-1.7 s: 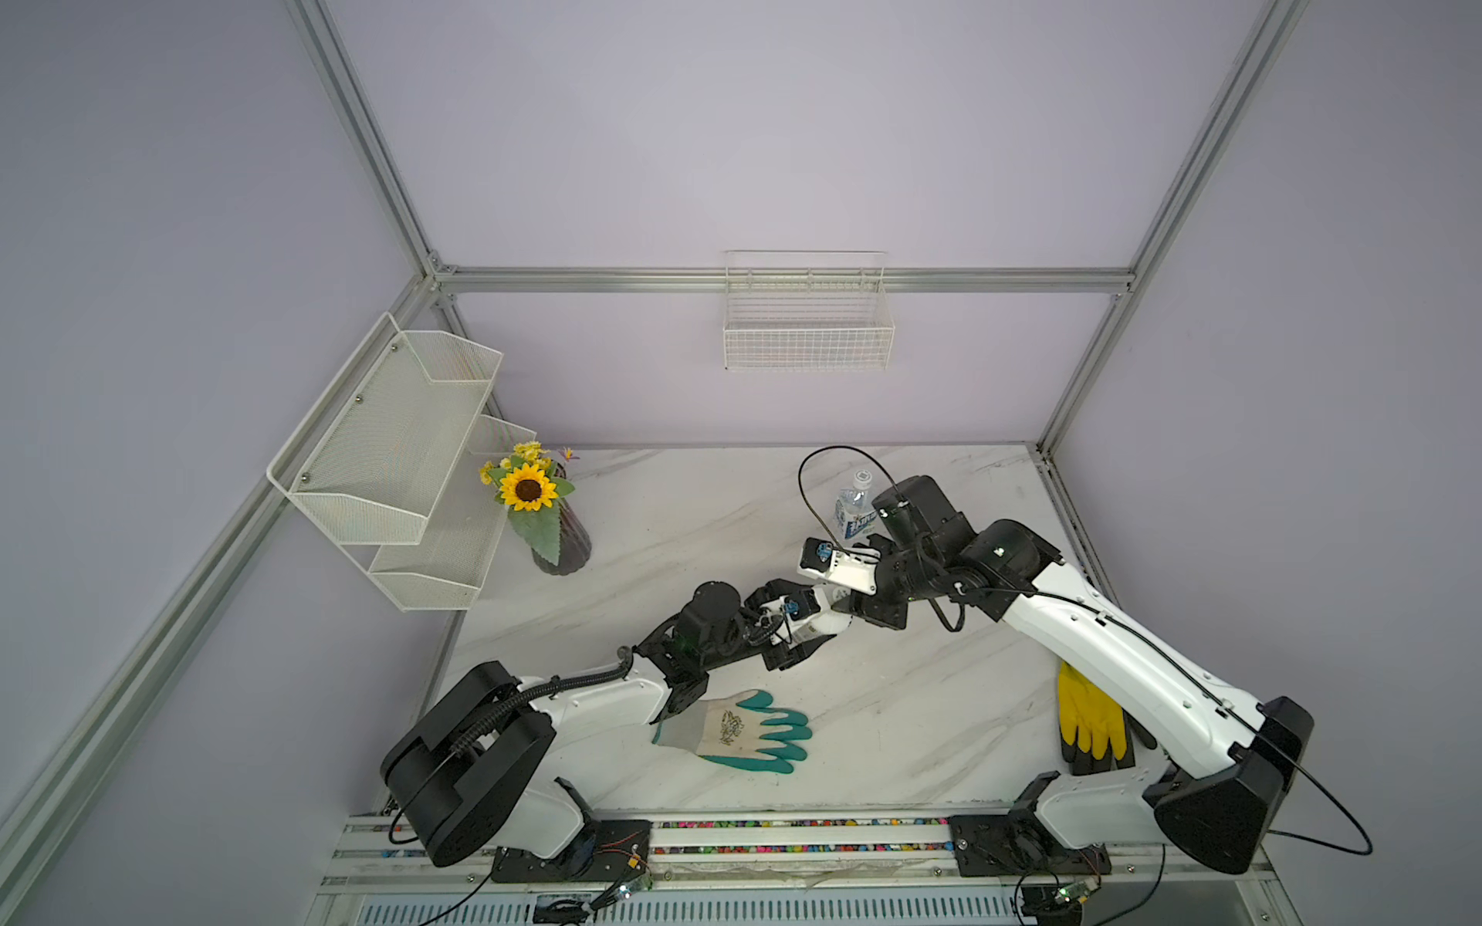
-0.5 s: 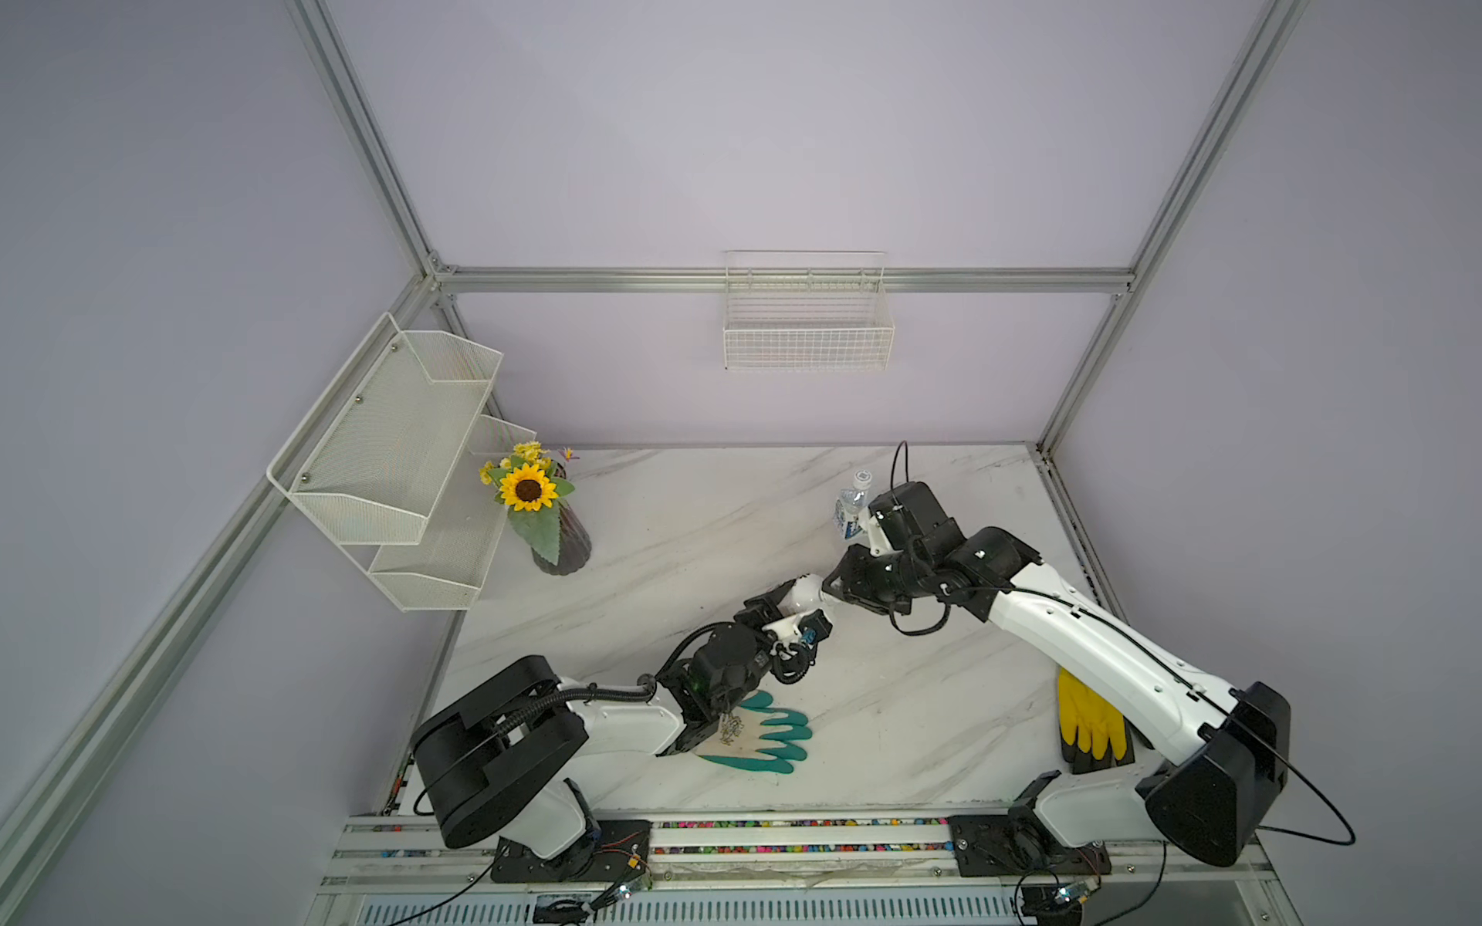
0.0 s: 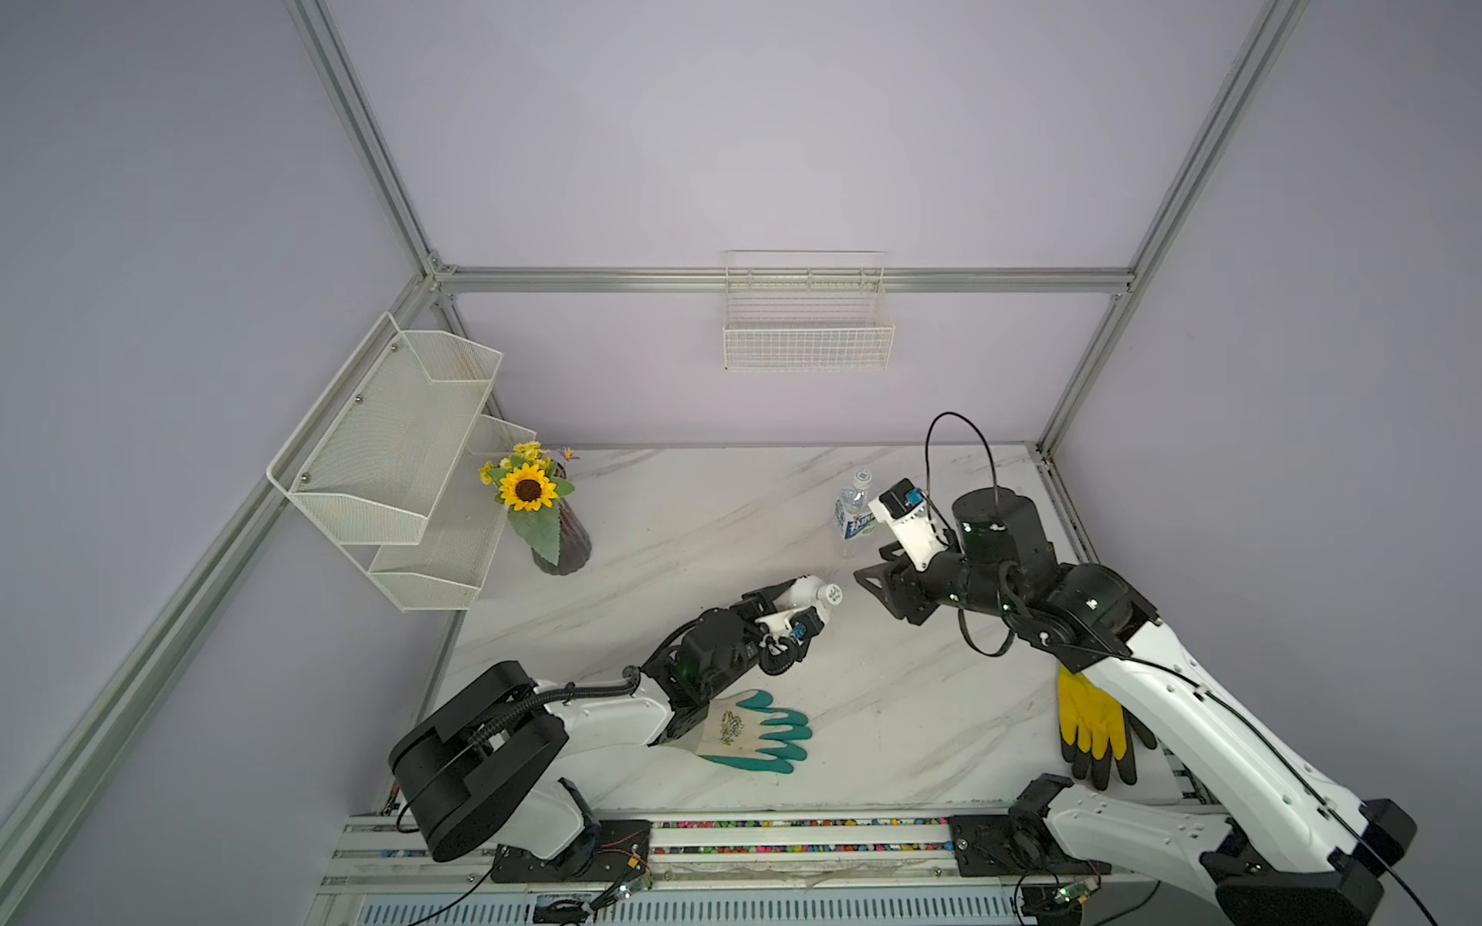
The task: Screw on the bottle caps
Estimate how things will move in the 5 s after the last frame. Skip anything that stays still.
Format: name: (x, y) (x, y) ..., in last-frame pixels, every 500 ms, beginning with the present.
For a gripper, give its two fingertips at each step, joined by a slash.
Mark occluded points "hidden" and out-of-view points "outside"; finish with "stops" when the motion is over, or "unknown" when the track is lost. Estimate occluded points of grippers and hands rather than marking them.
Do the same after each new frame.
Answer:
robot's right gripper: (855, 577)/(879, 555) (854, 613)/(855, 575) (840, 622)/(834, 590) (832, 611)/(833, 591) (818, 608)/(831, 613) (846, 603)/(872, 577) (850, 637)/(847, 597) (839, 629)/(834, 604) (820, 614)/(828, 598) (812, 599)/(830, 605) (844, 620)/(854, 577)

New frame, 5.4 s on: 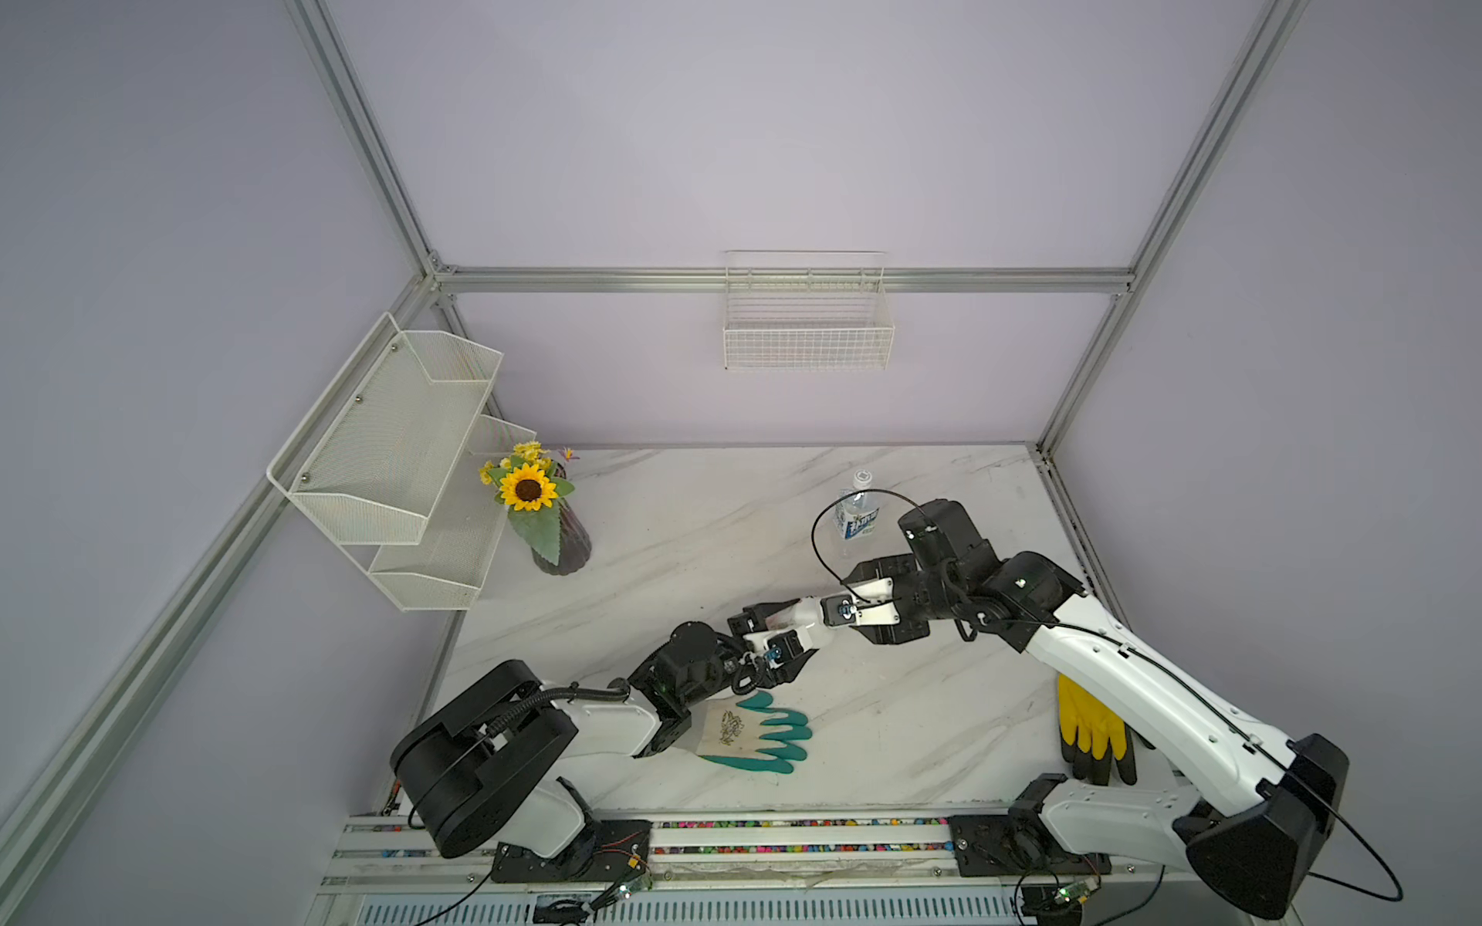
white plastic bottle: (790, 627) (790, 627) (782, 620) (782, 611) (814, 598) (832, 583) stops
white bottle cap: hidden hidden hidden (821, 595) (848, 569) (849, 538) (849, 544) stops
robot's left gripper: (799, 603)/(816, 646) (800, 604)/(817, 648) (794, 599)/(813, 640) (781, 588)/(806, 624) (817, 567)/(844, 605) (825, 550)/(853, 581) (828, 555)/(856, 594) (824, 557)/(855, 602) (824, 558)/(855, 603) (805, 551)/(841, 607) (635, 531)/(699, 542)
robot's right gripper: (851, 625)/(844, 584) (843, 630)/(835, 606) (828, 624)/(830, 604) (806, 615)/(816, 615) (873, 585)/(920, 568) (883, 594)/(939, 578) (896, 605)/(950, 588) (889, 608)/(942, 591) (890, 610)/(943, 593) (897, 605)/(952, 589) (958, 543)/(1022, 551)

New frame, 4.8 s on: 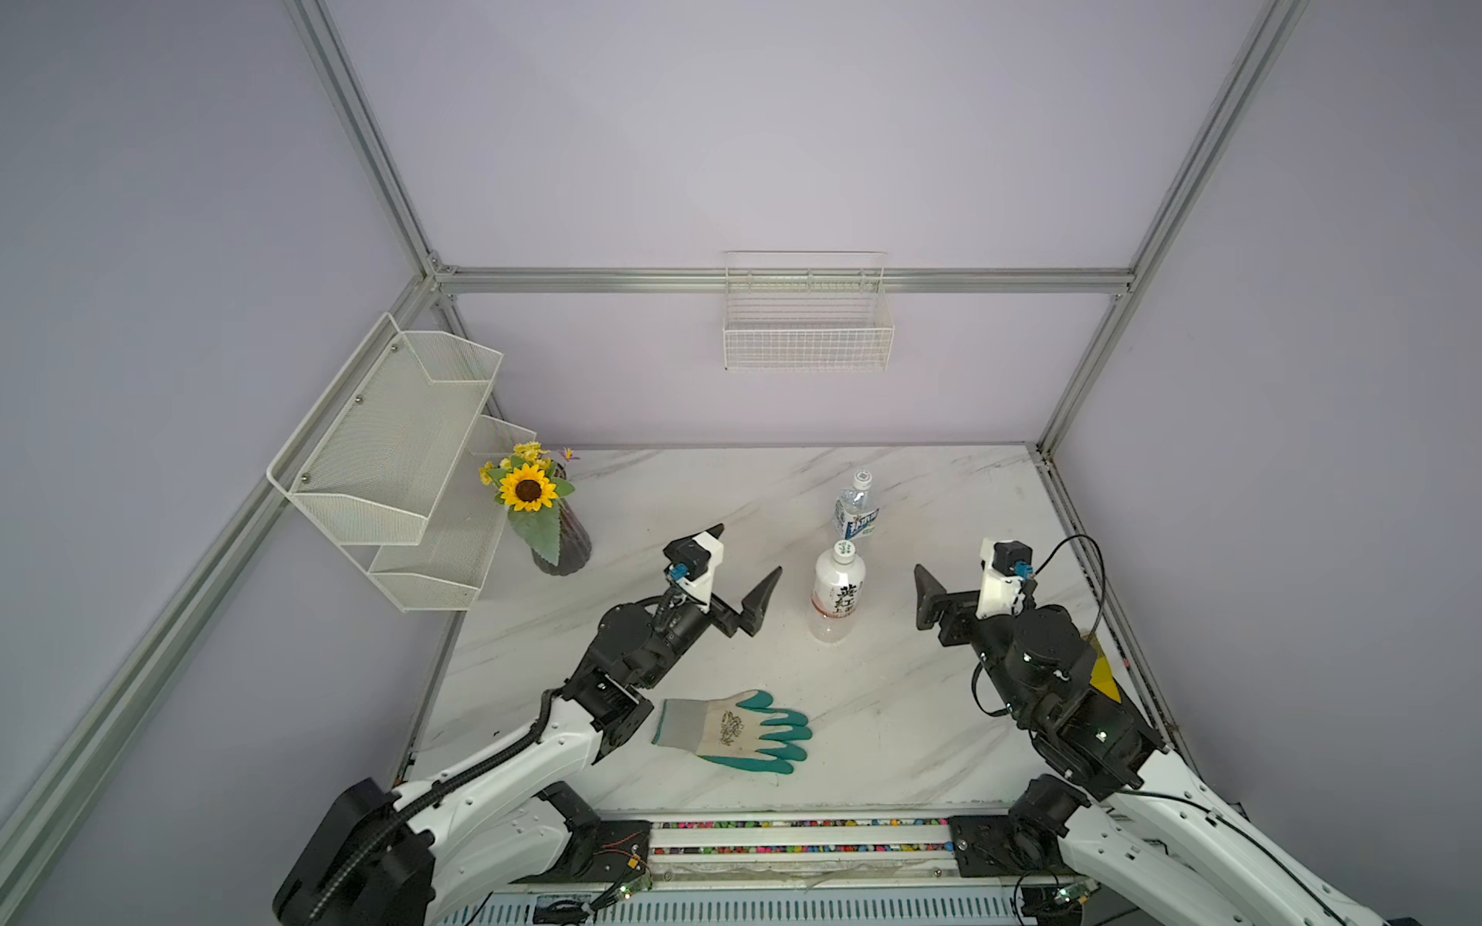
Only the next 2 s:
robot's left gripper: (722, 527)/(778, 567) (568, 575)/(630, 570) (572, 585)/(631, 585) (569, 561)/(625, 562) (571, 561)/(627, 562)
robot's right gripper: (919, 566)/(983, 560) (967, 566)/(1025, 577) (960, 556)/(1016, 560) (972, 533)/(1027, 538) (970, 535)/(1024, 540)

